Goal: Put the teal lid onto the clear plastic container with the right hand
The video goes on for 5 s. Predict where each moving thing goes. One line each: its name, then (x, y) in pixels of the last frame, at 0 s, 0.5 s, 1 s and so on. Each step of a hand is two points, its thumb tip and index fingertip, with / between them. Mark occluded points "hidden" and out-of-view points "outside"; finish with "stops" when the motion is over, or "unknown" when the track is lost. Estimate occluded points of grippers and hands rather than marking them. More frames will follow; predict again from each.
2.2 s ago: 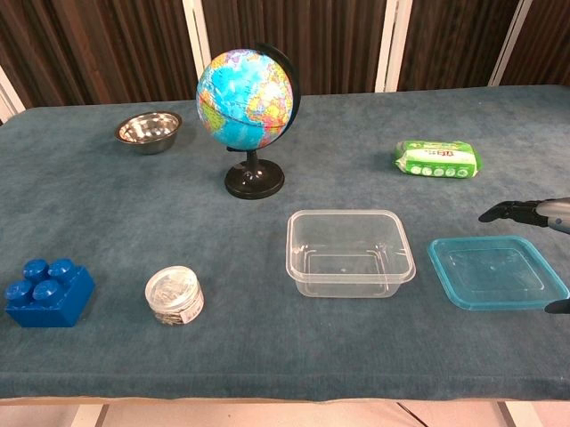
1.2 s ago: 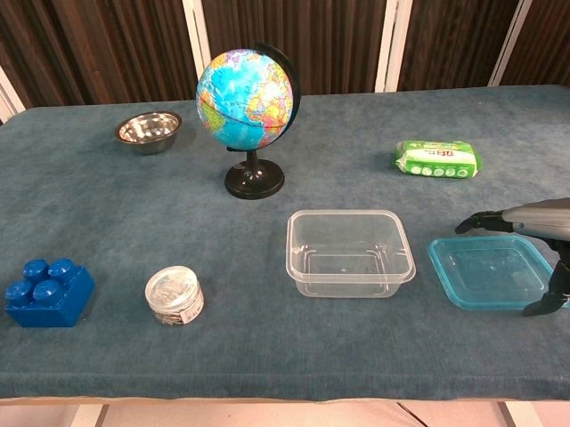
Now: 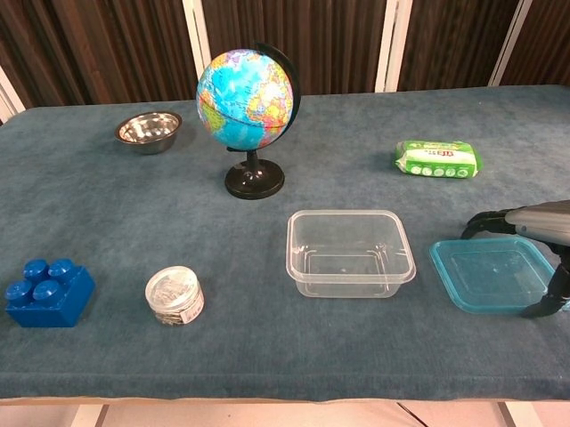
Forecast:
teal plastic lid: (500, 275) (498, 260) (493, 238) (452, 202) (393, 206) (362, 219) (354, 228) (348, 233) (343, 239) stops
right robot hand: (521, 314)/(461, 238) (517, 300)/(461, 222) (512, 278)/(458, 197) (471, 246)/(422, 158) (403, 247)/(374, 164) (370, 261)/(344, 178) (362, 269)/(337, 187) (355, 275)/(330, 194) (349, 281)/(325, 201) (347, 284)/(325, 204) (353, 287)/(327, 206)

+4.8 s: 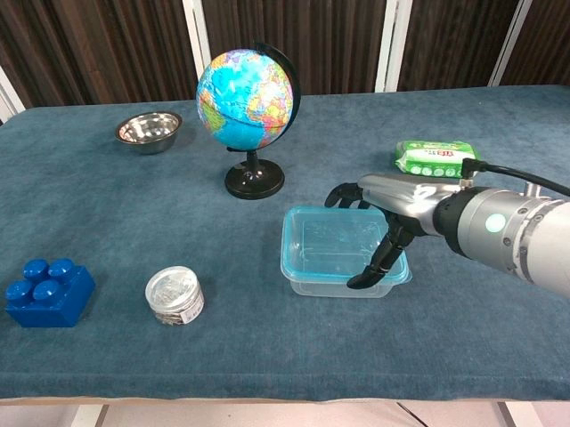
right robot hand: (347, 285)/(325, 206) (361, 291)/(330, 206) (376, 290)/(336, 200) (407, 287)/(348, 196) (367, 267)/(320, 200) (336, 258)/(309, 213) (329, 257)/(307, 220) (326, 256)/(305, 220) (328, 250)/(309, 223) (331, 247)/(310, 221) (337, 250)/(312, 216)

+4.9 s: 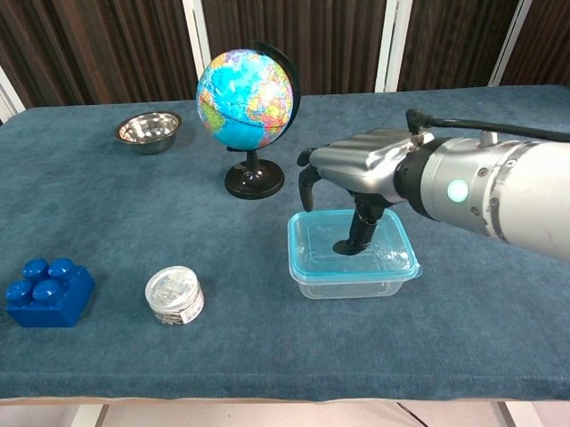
right robot hand: (334, 247)/(308, 210) (349, 262)/(326, 242) (354, 274)/(330, 255) (353, 282)/(327, 261) (352, 285)/(325, 263) (352, 286)/(325, 264) (362, 271)/(334, 250) (373, 253)/(345, 231) (365, 254)/(335, 243) (355, 261)/(324, 256) (346, 271)/(314, 266)

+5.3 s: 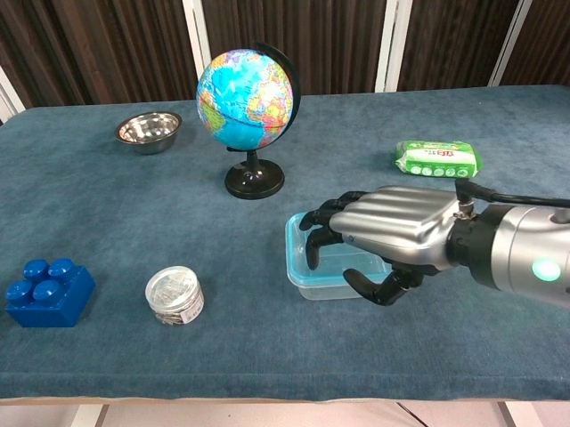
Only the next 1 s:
right robot hand: (345, 272)/(313, 269) (344, 270)/(314, 266) (415, 233)/(358, 171)

